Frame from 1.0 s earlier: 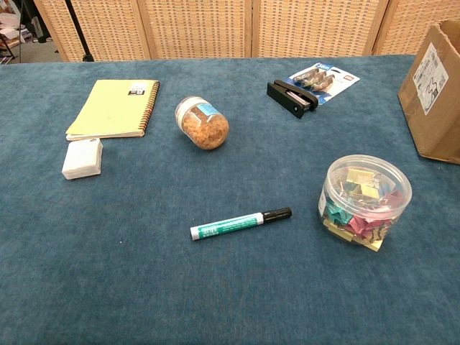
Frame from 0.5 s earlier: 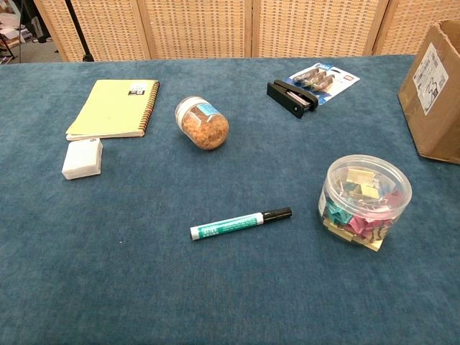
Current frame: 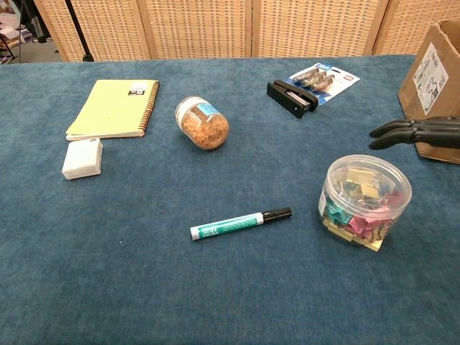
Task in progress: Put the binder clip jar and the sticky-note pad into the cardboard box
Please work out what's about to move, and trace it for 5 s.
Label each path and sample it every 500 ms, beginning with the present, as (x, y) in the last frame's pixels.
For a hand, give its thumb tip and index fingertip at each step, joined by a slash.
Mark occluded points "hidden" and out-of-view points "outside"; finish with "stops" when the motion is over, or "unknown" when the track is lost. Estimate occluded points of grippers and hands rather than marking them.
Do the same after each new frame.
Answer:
clear plastic jar of binder clips: (364, 200) (364, 200) (360, 188) (371, 111) (449, 1) (457, 20) (457, 43) hidden hidden hidden hidden
white and black robot hand: (459, 223)/(369, 147) (397, 231)/(311, 152) (380, 220)/(315, 167) (369, 167)/(312, 109) outside outside outside outside outside (457, 91)/(395, 48) (442, 216)/(356, 163)

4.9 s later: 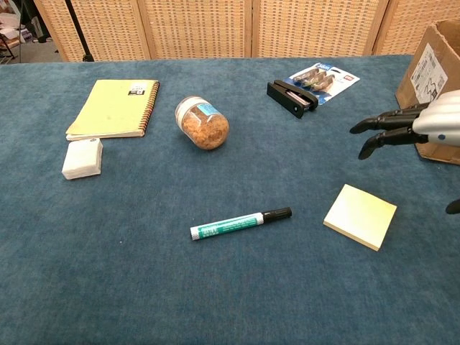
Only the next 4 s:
yellow sticky-note pad: (360, 217) (360, 217) (360, 217) (363, 219) (368, 223) (378, 139) (418, 12) hidden (457, 35)
white and black robot hand: (446, 211)/(360, 157) (425, 236)/(341, 185) (415, 244)/(335, 199) (403, 246)/(333, 207) (396, 245)/(337, 211) (402, 163)/(346, 122) (430, 46)/(381, 0) outside outside

